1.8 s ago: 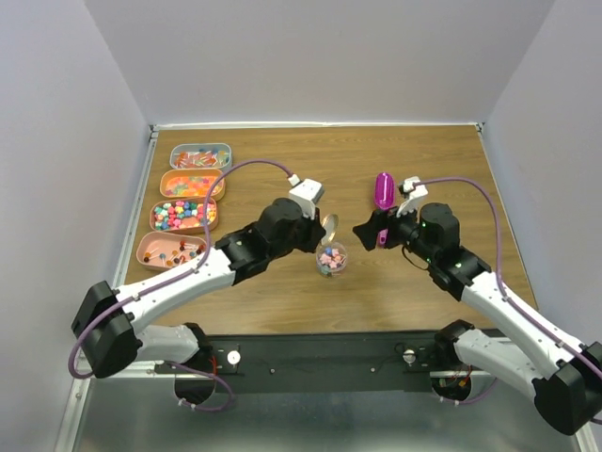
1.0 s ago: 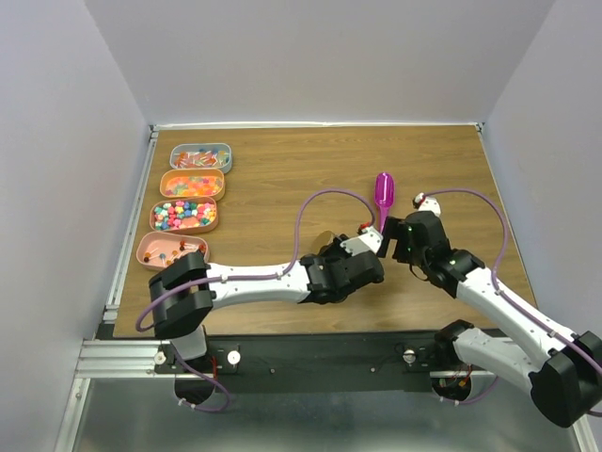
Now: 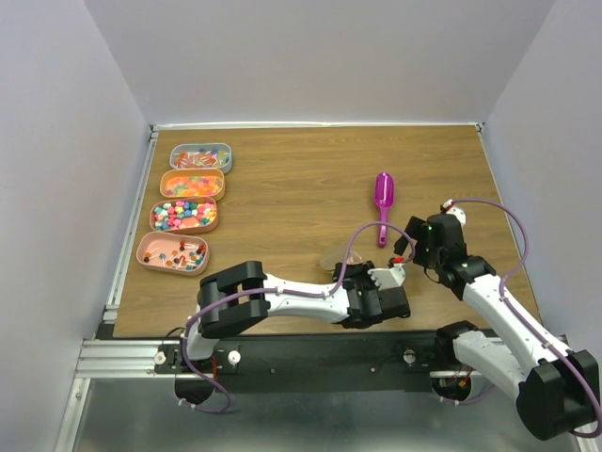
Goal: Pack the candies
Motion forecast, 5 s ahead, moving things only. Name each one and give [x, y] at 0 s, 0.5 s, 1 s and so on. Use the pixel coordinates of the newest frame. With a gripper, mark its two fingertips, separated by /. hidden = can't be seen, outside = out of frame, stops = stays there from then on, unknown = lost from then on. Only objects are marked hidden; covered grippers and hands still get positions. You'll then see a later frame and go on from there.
gold jar lid: [334, 258] [338, 258] [341, 255] [342, 254] [342, 252] [337, 243] [336, 239] [339, 240] [339, 242] [328, 236] [317, 229]
robot's left gripper: [339, 265]/[340, 267] [343, 265]/[345, 267] [343, 257]/[345, 259] [344, 257]/[346, 259] [342, 256]/[343, 258] [337, 245]/[339, 247] [341, 246]/[342, 248] [343, 248]/[344, 250] [343, 250]/[345, 253] [344, 251]/[347, 255] [348, 247]/[356, 258]
robot's right gripper: [398, 243]/[426, 255] [380, 262]/[404, 270] [372, 287]/[379, 290] [354, 284]/[357, 286] [345, 274]/[346, 275] [343, 270]/[344, 271] [347, 269]/[348, 270] stops

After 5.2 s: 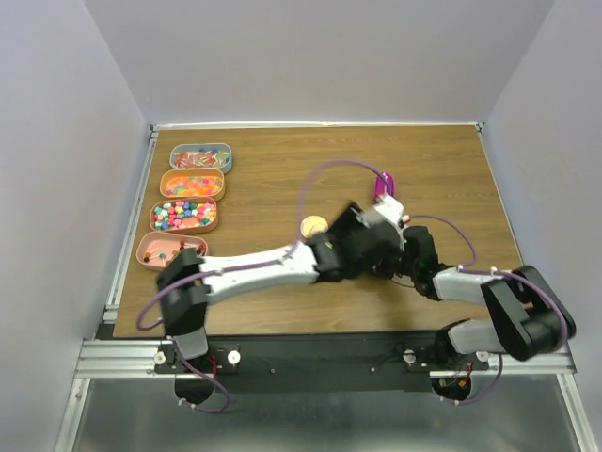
gold jar lid: [314, 227] [314, 228] [313, 228] [313, 228] [312, 229] [310, 232] [308, 234] [305, 236] [311, 231] [328, 229] [340, 243]
robot's left gripper: [338, 221]/[359, 235] [295, 203]/[322, 217] [303, 209]/[328, 224] [304, 214]/[327, 227] [305, 218]/[327, 231] [303, 220]/[326, 233] [298, 224]/[322, 237] [297, 227]/[319, 239] [296, 223]/[319, 235] [324, 213]/[348, 228] [332, 233]/[353, 251]
robot's right gripper: [353, 262]/[358, 265] [367, 253]/[389, 259] [369, 253]/[396, 257] [369, 256]/[396, 259] [369, 257]/[396, 259] [369, 257]/[396, 260] [369, 257]/[396, 260] [369, 257]/[396, 260] [369, 255]/[396, 258] [373, 255]/[400, 259] [379, 251]/[407, 259]

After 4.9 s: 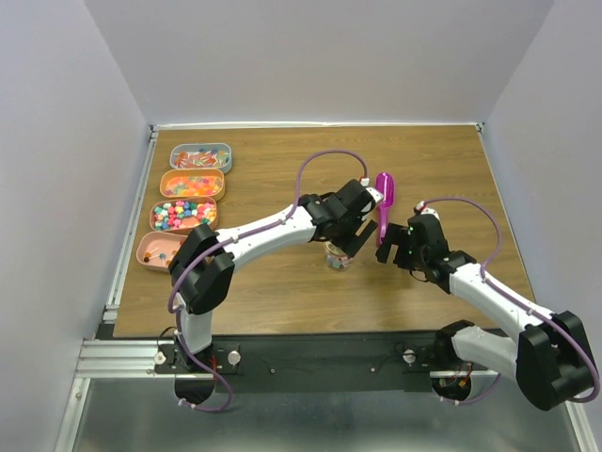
robot's left gripper: [332, 231]/[353, 249] [334, 236]/[355, 255] [332, 237]/[354, 255] [334, 237]/[355, 255] [334, 237]/[356, 254] [336, 235]/[359, 251] [328, 241]/[352, 258] [329, 243]/[353, 261] [329, 245]/[352, 263] stops
robot's right gripper: [379, 252]/[406, 259] [380, 251]/[408, 258] [380, 251]/[408, 258] [380, 251]/[408, 258] [380, 251]/[408, 258] [380, 251]/[408, 258] [380, 249]/[408, 256] [380, 249]/[408, 256] [372, 251]/[394, 255] [373, 238]/[373, 238] [354, 240]/[354, 240]

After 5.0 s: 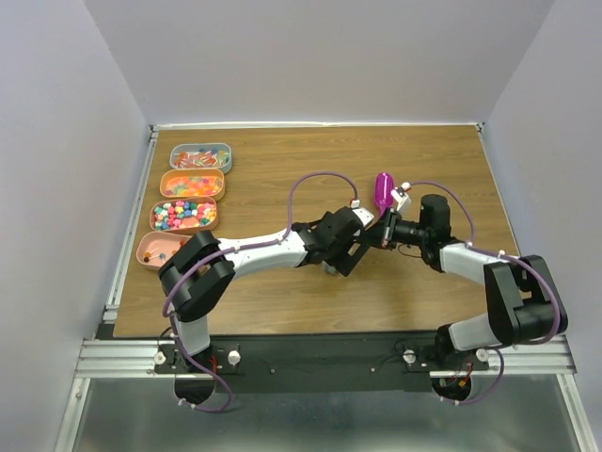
robot's left gripper: [326, 245]/[349, 265] [326, 245]/[349, 264] [327, 247]/[350, 267] [328, 246]/[350, 266] [324, 233]/[350, 251] [269, 187]/[300, 195] [217, 187]/[252, 188] [210, 189]/[246, 188] stops
robot's right gripper: [355, 239]/[355, 239] [345, 251]/[345, 251] [340, 257]/[340, 257] [340, 257]/[340, 257] [340, 255]/[340, 255] [345, 246]/[345, 246] [337, 244]/[337, 244] [341, 254]/[341, 254] [338, 257]/[338, 257] [348, 252]/[348, 252] [359, 277]/[359, 277]

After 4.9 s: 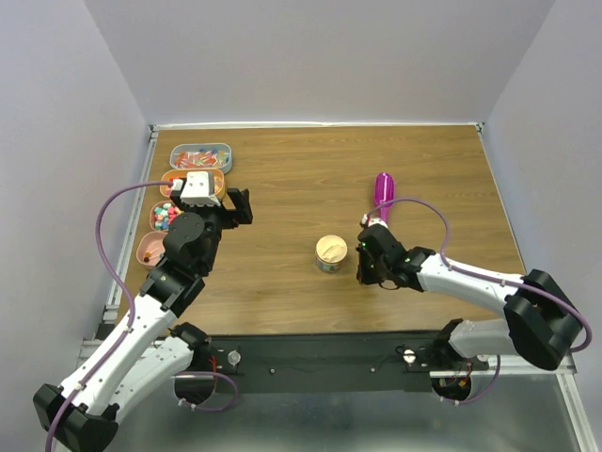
robot's left gripper: [210, 190]/[245, 189] [227, 196]/[260, 196] [289, 240]/[311, 241] [307, 246]/[325, 247] [311, 249]/[326, 249] [316, 247]/[324, 246] [312, 248]/[325, 246] [283, 227]/[311, 234] [284, 243]/[310, 259] [295, 270]/[315, 292] [313, 269]/[330, 294]
robot's right gripper: [358, 275]/[358, 275] [346, 249]/[346, 249] [334, 252]/[336, 252] [336, 255]/[337, 255] [342, 250]/[342, 250] [335, 245]/[335, 245] [336, 245]/[338, 245] [332, 229]/[356, 221] [332, 253]/[357, 240] [325, 262]/[349, 246] [323, 259]/[346, 242]

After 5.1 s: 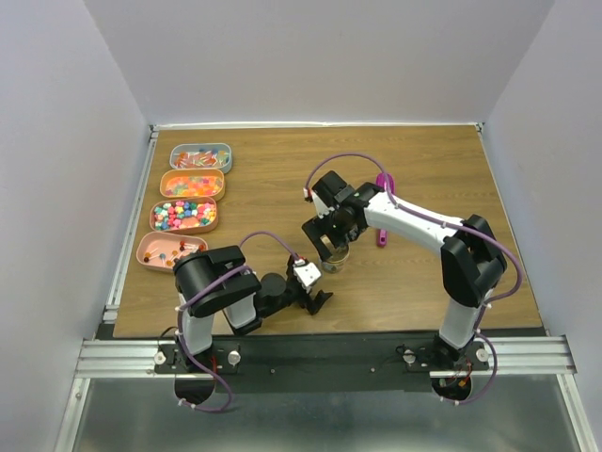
robot's left gripper: [315, 267]/[332, 291] [315, 259]/[333, 281] [319, 251]/[339, 273] [323, 248]/[342, 268] stops

